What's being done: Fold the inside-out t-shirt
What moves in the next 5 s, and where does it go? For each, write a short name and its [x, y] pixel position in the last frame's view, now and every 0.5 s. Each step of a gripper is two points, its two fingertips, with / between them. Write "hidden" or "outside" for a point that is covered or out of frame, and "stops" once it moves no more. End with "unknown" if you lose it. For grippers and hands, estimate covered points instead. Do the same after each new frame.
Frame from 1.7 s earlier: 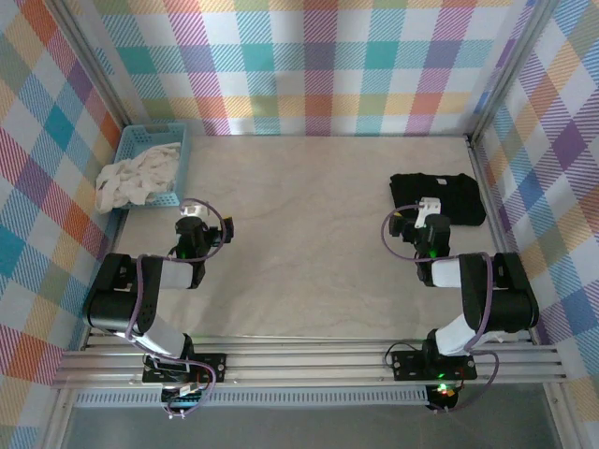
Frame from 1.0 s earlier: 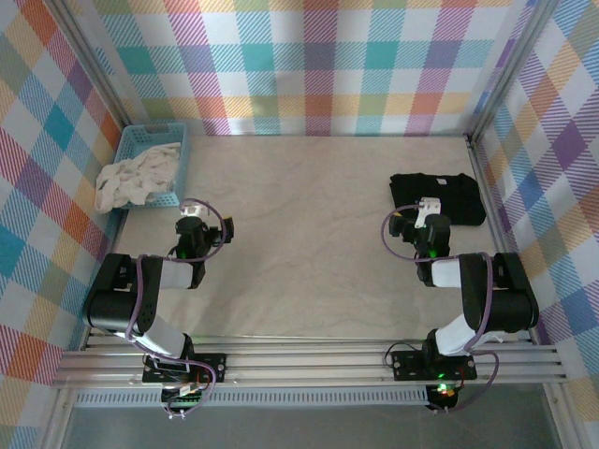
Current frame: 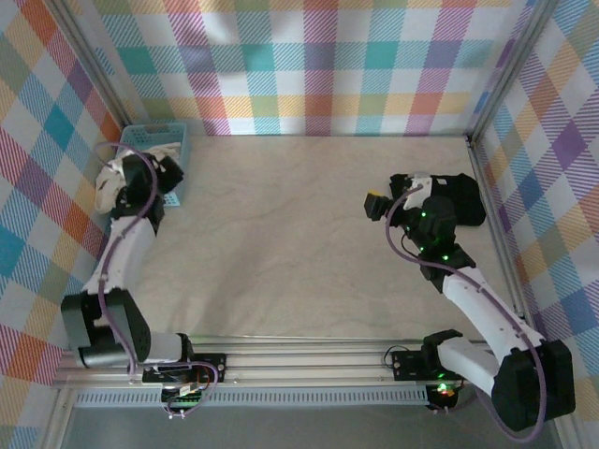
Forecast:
white t-shirt: [138, 178] [138, 178] [138, 178] [153, 164] [223, 140] [291, 204] [300, 209] stops
robot's left gripper: [139, 188]/[166, 166] [131, 174]/[160, 162] [150, 183]/[163, 179] [131, 128]/[131, 127] [192, 92]/[193, 92] [288, 144]/[310, 140] [229, 206]/[256, 196] [266, 222]/[266, 222] [246, 120]/[246, 120] [234, 113]/[234, 113] [219, 161]/[242, 153]
robot's right gripper: [372, 191]/[403, 189] [360, 202]/[390, 200] [360, 205]/[389, 204] [367, 199]/[398, 199] [373, 187]/[407, 187] [348, 224]/[375, 223] [309, 249]/[327, 247] [322, 222]/[323, 221] [348, 126]/[349, 125] [345, 119]/[346, 118] [326, 176]/[345, 171]

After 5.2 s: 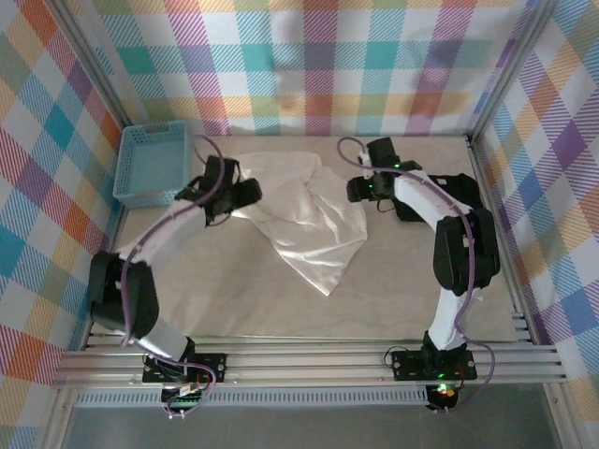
white t-shirt: [296, 208] [296, 208] [285, 198] [280, 198] [277, 198] [297, 204] [308, 217] [310, 227] stops
robot's left gripper: [231, 198]/[255, 191] [318, 279]/[338, 290] [289, 251]/[289, 251] [258, 239]/[258, 239] [258, 238]/[258, 238] [246, 186]/[246, 186] [260, 217]/[260, 217] [261, 220]/[261, 220] [250, 217]/[250, 217] stops
robot's right gripper: [353, 194]/[373, 191] [358, 206]/[377, 206] [359, 205]/[378, 207] [334, 230]/[351, 230] [326, 223]/[327, 223] [358, 146]/[359, 146] [346, 201]/[351, 202] [331, 223]/[344, 221] [334, 208]/[347, 204] [346, 197]/[364, 195] [343, 198]/[344, 198]

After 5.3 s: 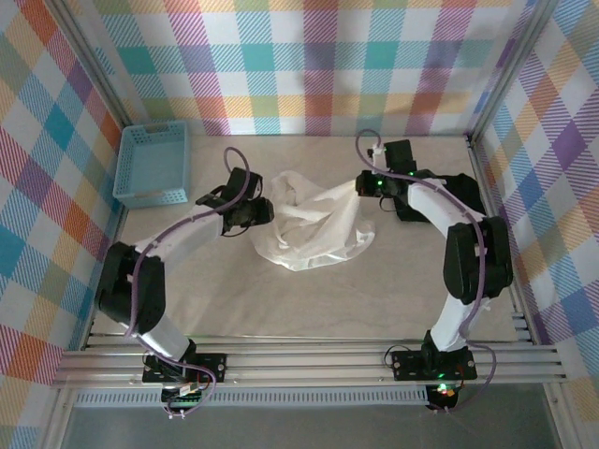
white t-shirt: [312, 224] [313, 224] [314, 224] [311, 220] [294, 185] [289, 172] [302, 176] [278, 111] [286, 191] [290, 216] [290, 216]
folded black t-shirt: [438, 199] [438, 199] [438, 199] [438, 199] [438, 199] [438, 199] [438, 199] [438, 199] [438, 199] [438, 199] [456, 199]
robot's left gripper: [259, 213]/[267, 212] [244, 233]/[262, 227] [256, 232]/[262, 229] [250, 217]/[250, 217] [213, 153]/[213, 153] [115, 126]/[116, 126] [185, 95]/[186, 95] [147, 64]/[147, 63] [225, 270]/[233, 268] [236, 247]/[257, 241] [272, 245]/[294, 249]
robot's right gripper: [357, 185]/[358, 186] [359, 188]/[360, 188] [359, 188]/[360, 188] [360, 189]/[361, 189] [375, 137]/[376, 137] [433, 118]/[434, 118] [393, 99]/[394, 99] [402, 48]/[403, 48] [379, 218]/[389, 219] [389, 183]/[407, 185] [415, 196]/[434, 195]

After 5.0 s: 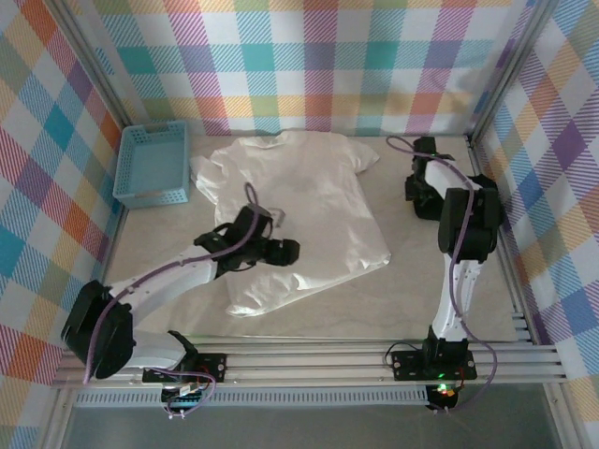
folded black t-shirt: [456, 199] [461, 200] [466, 201] stops
robot's left gripper: [273, 245]/[295, 250] [300, 261]/[318, 279] [304, 273]/[309, 280] [303, 265]/[303, 265] [298, 240]/[298, 240] [289, 247]/[291, 247] [293, 245]/[308, 255] [307, 241]/[307, 242] [292, 229]/[292, 229] [298, 226]/[298, 226] [303, 224]/[303, 224]
robot's right gripper: [416, 196]/[435, 195] [418, 191]/[439, 191] [393, 196]/[412, 202] [373, 215]/[391, 218] [322, 256]/[339, 242] [315, 236]/[316, 235] [319, 231]/[320, 231] [331, 242]/[345, 235] [300, 266]/[303, 262] [294, 228]/[298, 225] [304, 230]/[308, 227]

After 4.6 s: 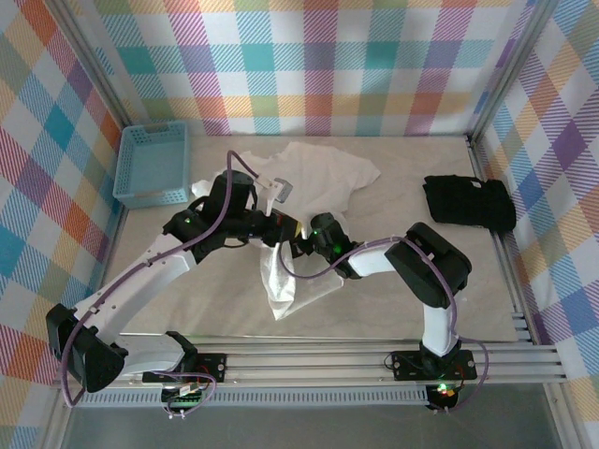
white t-shirt: [295, 213] [296, 213] [299, 218] [292, 225] [287, 221] [281, 217] [277, 211] [276, 207] [267, 200] [268, 195] [276, 200]
robot's left gripper: [300, 227]/[300, 227] [301, 227]/[302, 227] [332, 216]/[333, 216] [343, 199]/[343, 199] [338, 186]/[338, 187] [309, 161]/[309, 161] [257, 149]/[258, 149] [201, 160]/[201, 160] [193, 154]/[193, 154] [201, 154]/[201, 154] [196, 192]/[196, 192]
robot's right gripper: [296, 227]/[299, 224] [305, 229]/[310, 226] [291, 218]/[299, 214] [283, 222]/[297, 215] [289, 223]/[308, 213] [290, 227]/[308, 218] [307, 226]/[308, 225] [305, 210]/[306, 209] [297, 220]/[298, 220] [291, 209]/[292, 209] [306, 168]/[307, 168]

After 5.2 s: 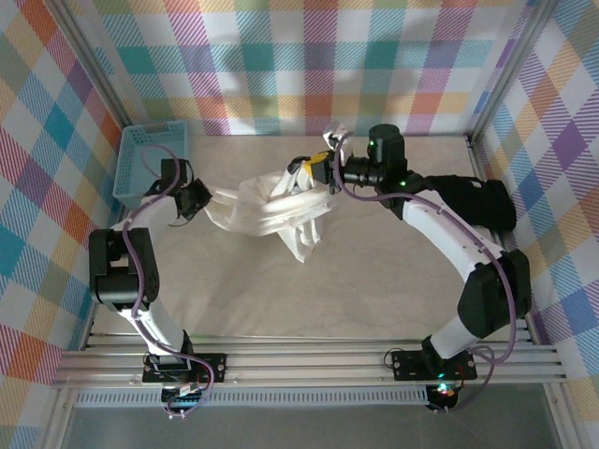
white t-shirt: [278, 203] [299, 177] [307, 212] [306, 211] [312, 199] [317, 219] [320, 233] [314, 224] [308, 214] [309, 225] [312, 226]
robot's left gripper: [205, 199]/[205, 199] [232, 230]/[240, 226] [245, 201]/[265, 192] [287, 185]/[287, 185] [247, 211]/[252, 207] [259, 214]/[280, 211] [293, 208]/[311, 213] [278, 173]/[278, 173] [244, 159]/[244, 159] [245, 204]/[256, 200] [264, 225]/[281, 227]
robot's right gripper: [306, 164]/[307, 163] [327, 118]/[328, 118] [319, 150]/[319, 149] [319, 151]/[319, 151] [343, 146]/[343, 146] [339, 212]/[339, 212] [346, 217]/[346, 217] [360, 191]/[360, 190] [354, 178]/[355, 178] [330, 174]/[330, 174] [332, 173]/[332, 173]

